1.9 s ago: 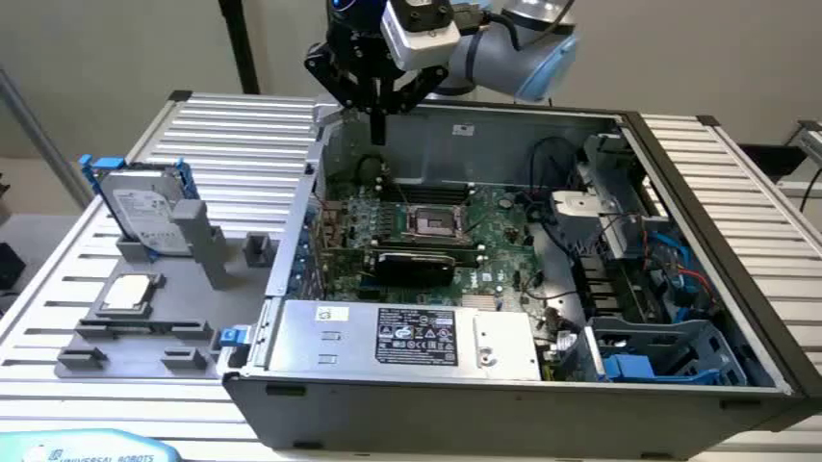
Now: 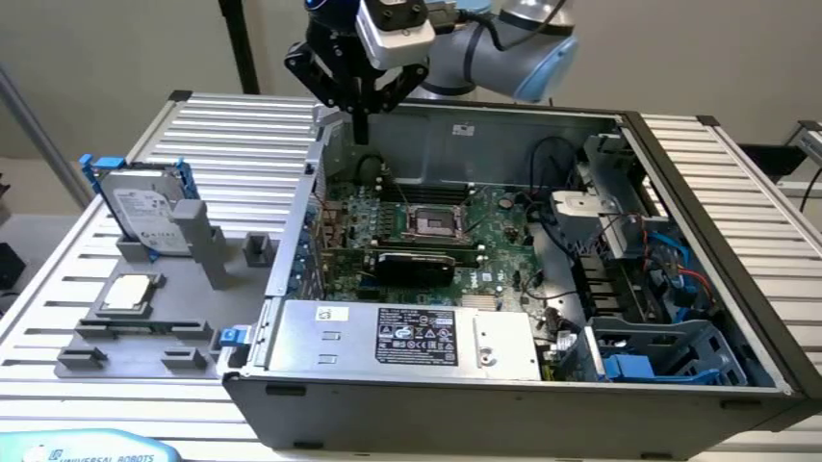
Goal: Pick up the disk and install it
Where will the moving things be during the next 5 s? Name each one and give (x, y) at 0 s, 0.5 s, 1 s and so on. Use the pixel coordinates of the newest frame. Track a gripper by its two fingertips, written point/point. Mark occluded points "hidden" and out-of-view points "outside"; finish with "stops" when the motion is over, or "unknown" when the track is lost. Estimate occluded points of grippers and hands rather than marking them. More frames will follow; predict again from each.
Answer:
gripper: (364, 140)/(364, 140) (342, 139)/(341, 139) (319, 138)/(318, 138) (296, 138)/(295, 138) (272, 137)/(272, 137) (249, 135)/(248, 135) (226, 133)/(226, 133) (205, 131)/(204, 131) (183, 130)/(182, 130) (161, 131)/(161, 131) (140, 132)/(139, 132)

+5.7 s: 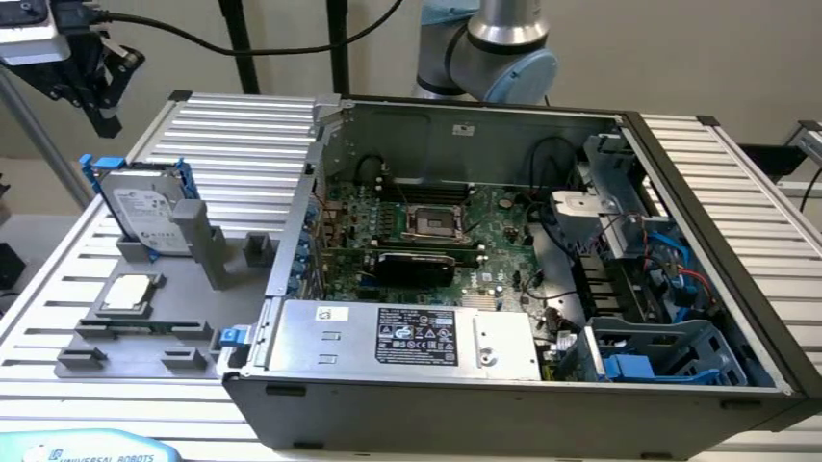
gripper: (111, 134)/(111, 134) (93, 135)/(93, 135) stops

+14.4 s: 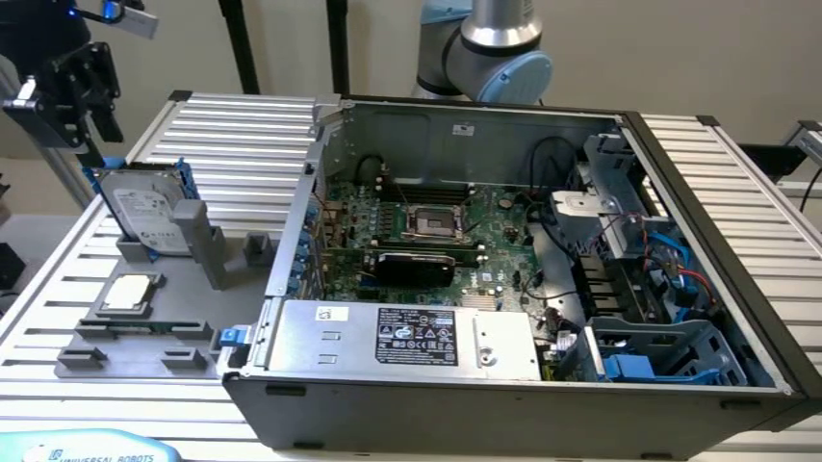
gripper: (111, 142)/(94, 166) (115, 148)/(98, 172) (118, 154)/(102, 179) (122, 160)/(106, 185) (125, 167)/(110, 191) (129, 173)/(114, 197) (129, 175)/(114, 199) (128, 177)/(114, 199) (126, 181)/(117, 196) stops

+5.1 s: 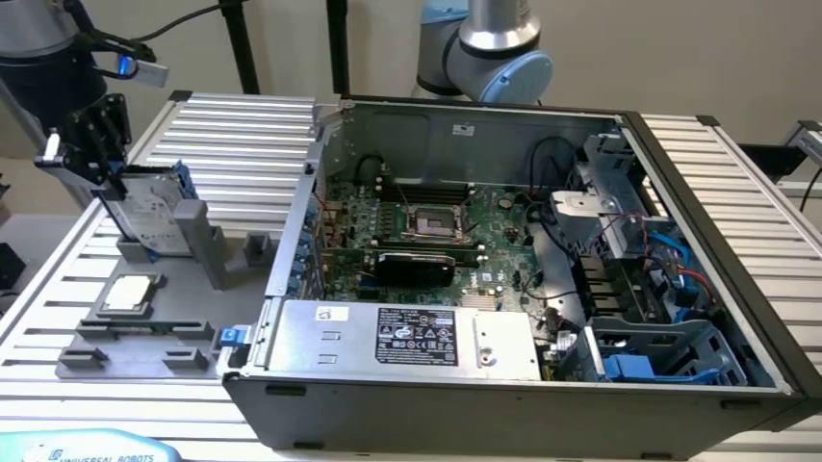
hard disk in blue caddy: (150, 210) (150, 210) (150, 210) (150, 210) (147, 204) (144, 194) (139, 180) (134, 165) (130, 149) (127, 133) (128, 117)
gripper: (123, 186)/(115, 199) (123, 186)/(115, 199) (123, 186)/(115, 199) (123, 186)/(115, 199) (120, 180)/(112, 193) (113, 167)/(104, 180) (105, 152)/(96, 164) (98, 135)/(88, 148) (92, 117)/(82, 129) (90, 98)/(79, 110) (93, 77)/(82, 89)

